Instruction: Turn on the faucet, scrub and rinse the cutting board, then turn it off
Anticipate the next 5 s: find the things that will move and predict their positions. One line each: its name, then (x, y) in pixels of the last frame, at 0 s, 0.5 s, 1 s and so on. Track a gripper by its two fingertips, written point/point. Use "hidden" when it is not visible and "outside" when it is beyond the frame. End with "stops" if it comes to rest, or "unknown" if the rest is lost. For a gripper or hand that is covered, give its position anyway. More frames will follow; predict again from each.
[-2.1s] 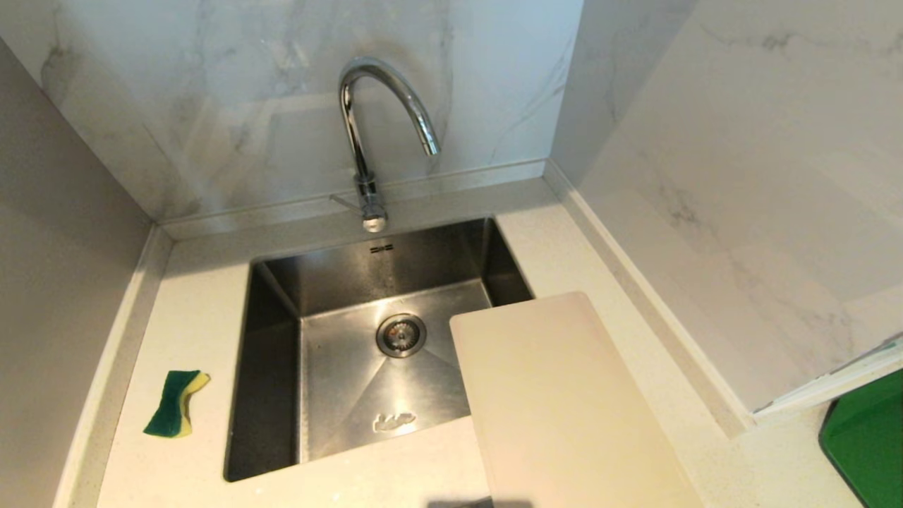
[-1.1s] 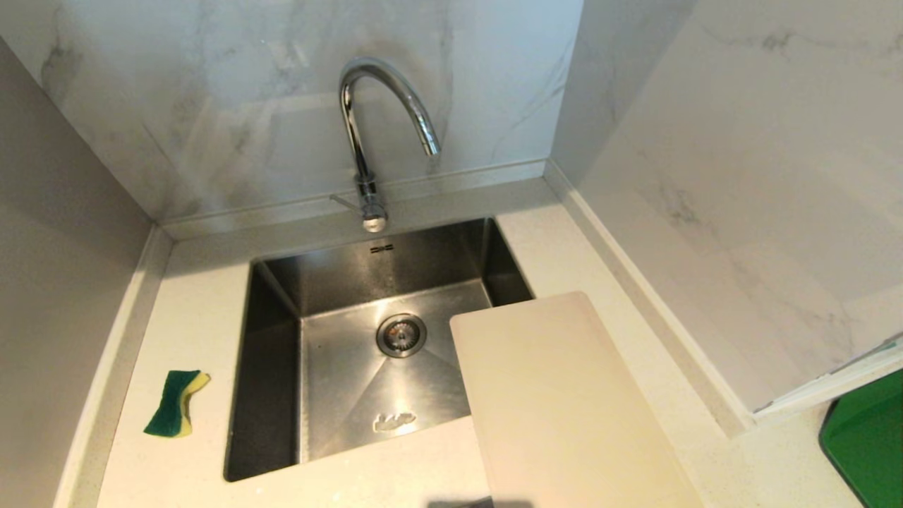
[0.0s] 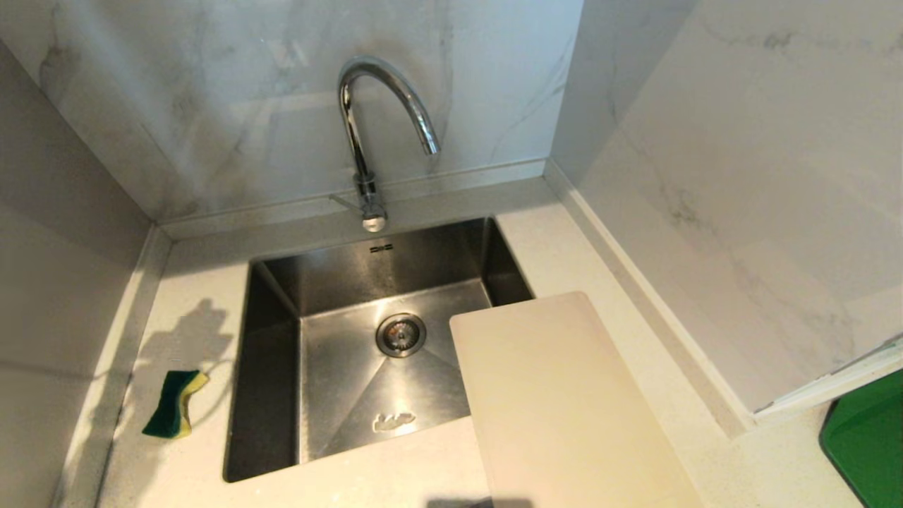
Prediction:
robot's left gripper: outside (113, 109)/(115, 109) (241, 134)/(243, 134) (307, 161)/(308, 161) (295, 166)/(321, 150) (301, 175)/(341, 145) (294, 190)/(339, 151) (294, 203)/(340, 162) (299, 218)/(344, 180) (306, 230)/(350, 194) (303, 235)/(347, 200)

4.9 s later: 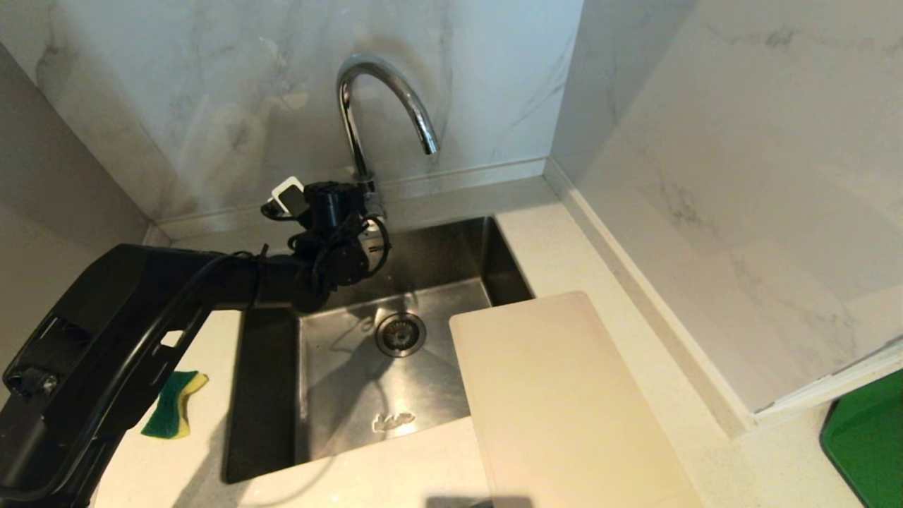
robot's left gripper: (304, 235)/(348, 200) (302, 235)/(345, 200) (302, 241)/(345, 203) (306, 252)/(348, 213) (313, 248)/(352, 206) (310, 232)/(350, 190) (298, 241)/(338, 202) (297, 242)/(340, 204) (299, 246)/(342, 208) stops

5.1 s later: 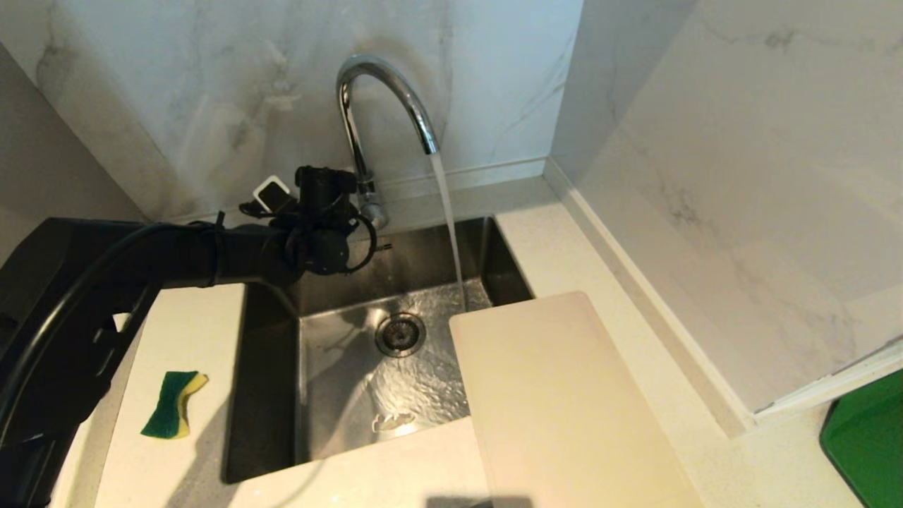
robot's left gripper: (300, 248)/(342, 207) (283, 200)/(332, 158) (248, 146)/(291, 117) (225, 179)/(226, 178) (196, 298)/(198, 297) (150, 365)/(183, 357) (128, 393)/(187, 378) (132, 407)/(198, 389) (128, 418)/(194, 397) (153, 411)/(173, 404) (163, 403)/(164, 403)

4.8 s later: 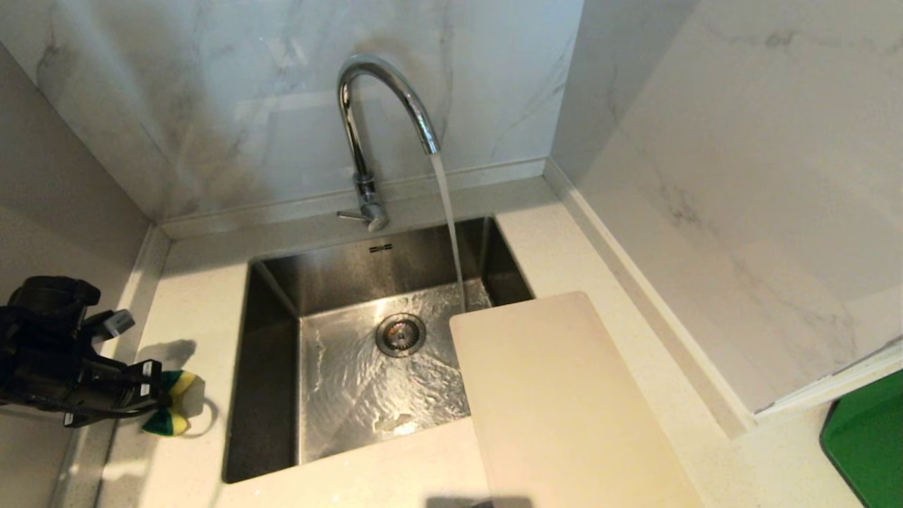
green and yellow sponge: (171, 402) (161, 384) (146, 356) (131, 317) (113, 279) (98, 247) (99, 238) (100, 230) (108, 230) (115, 233) (119, 237)
robot's left gripper: (164, 406)/(165, 405) (157, 391)/(158, 391) (143, 360)/(144, 359) (127, 326)/(128, 325) (106, 281)/(107, 281) (89, 252)/(90, 251) (85, 239)/(87, 238) (91, 236)/(92, 235) (103, 238)/(104, 238) (110, 241)/(112, 241) (112, 244)/(113, 244)
robot's right gripper: outside outside outside outside outside outside outside outside (767, 290)/(769, 289) (709, 406)/(710, 405) (698, 439)/(699, 438)

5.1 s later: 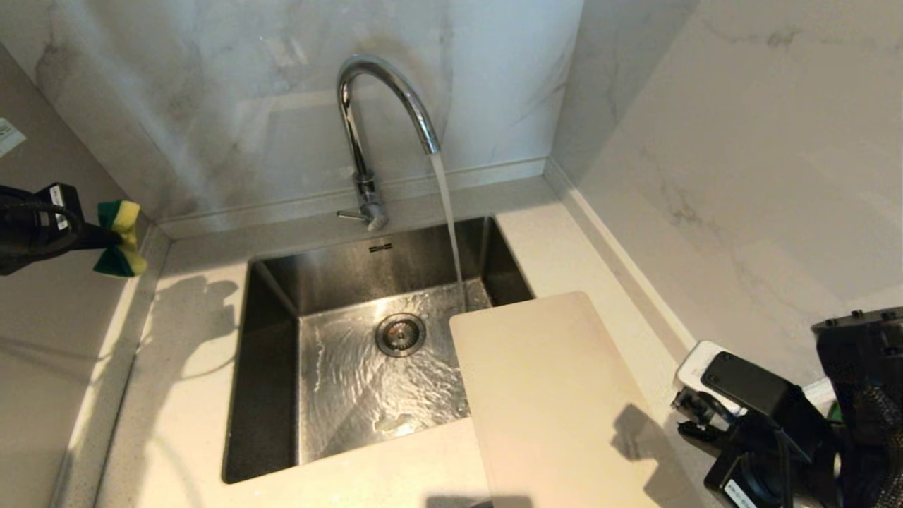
green and yellow sponge: (120, 238) (126, 242) (131, 246) (132, 248) (134, 253) (136, 254) (137, 258) (138, 262) (141, 266) stops
robot's left gripper: (113, 246)/(114, 245) (119, 249)/(121, 249) (124, 252)/(125, 252) (125, 254)/(126, 253) (128, 259)/(129, 258) (129, 262)/(130, 261) (130, 264)/(132, 263) (132, 270)/(133, 269) (137, 272)/(138, 271) (138, 276)/(139, 276) (133, 282)/(134, 281)
robot's right gripper: (688, 437)/(689, 436) (692, 470)/(692, 468) outside outside/(671, 502) outside outside outside outside outside outside outside

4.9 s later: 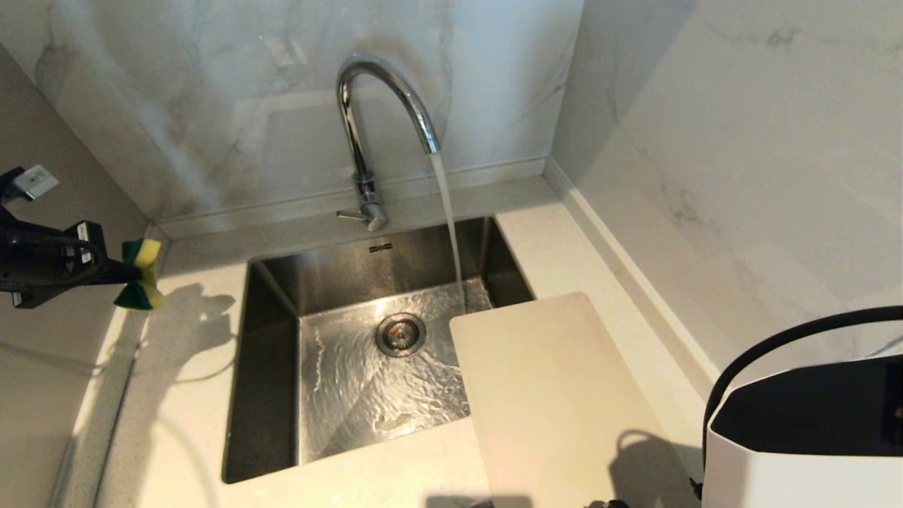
green and yellow sponge: (140, 274) (140, 270) (140, 267) (140, 263) (155, 255) (191, 244) (207, 235) (206, 233) stops
beige cutting board: (567, 428) (578, 434) (588, 440) (598, 445) (597, 437) (610, 424) (613, 409) (608, 384) (603, 358) (593, 341) (572, 340)
robot's left gripper: (134, 280)/(135, 280) (135, 274)/(136, 273) (132, 275)/(133, 274) (134, 271)/(135, 271) (148, 262)/(149, 261) (186, 252)/(187, 251) (200, 241)/(200, 240) (199, 239)/(200, 238) stops
robot's right gripper: outside outside outside outside outside outside (671, 502)/(664, 486) (666, 445)/(659, 435) (672, 407)/(665, 399) (647, 357)/(641, 350) (632, 336)/(626, 331)

